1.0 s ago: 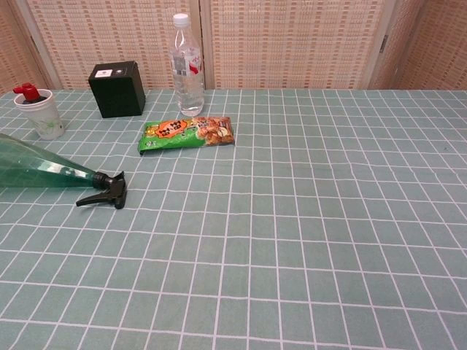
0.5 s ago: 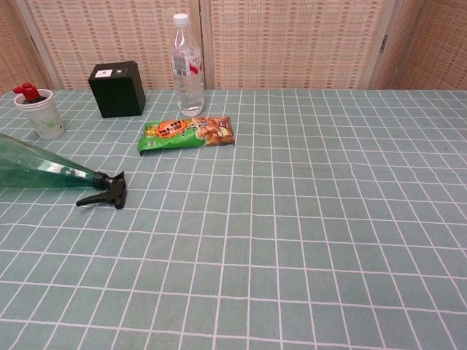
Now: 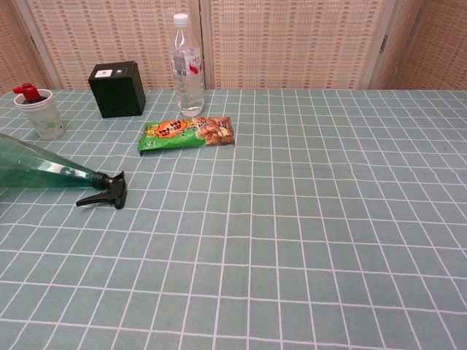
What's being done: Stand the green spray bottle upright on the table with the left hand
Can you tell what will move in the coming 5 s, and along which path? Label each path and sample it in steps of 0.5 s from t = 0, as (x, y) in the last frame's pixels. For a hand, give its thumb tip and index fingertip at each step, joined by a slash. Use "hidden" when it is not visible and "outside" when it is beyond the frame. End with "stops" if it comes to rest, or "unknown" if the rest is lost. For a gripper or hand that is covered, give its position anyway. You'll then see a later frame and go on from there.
green spray bottle: (44, 169) (44, 169) (44, 169) (44, 169) (44, 169) (44, 169) (41, 170) (58, 162) (68, 117) (57, 85) (54, 82)
left robot hand: outside (8, 135)/(41, 73) (42, 167)/(93, 111) (41, 173)/(91, 126) (44, 178)/(90, 137) (48, 185)/(87, 144) (47, 188)/(69, 157) (67, 178)/(81, 149) (82, 119)/(78, 85) (66, 66)/(42, 38) (47, 51)/(16, 35)

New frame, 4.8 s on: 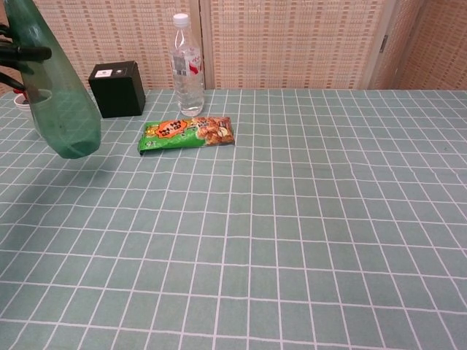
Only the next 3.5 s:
green spray bottle: (53, 84) (55, 79) (53, 105) (54, 115) stops
left robot hand: (50, 53)/(20, 35) (42, 47)/(10, 34) (49, 87)/(20, 66) (53, 100)/(23, 75) (50, 103)/(15, 58) outside outside outside

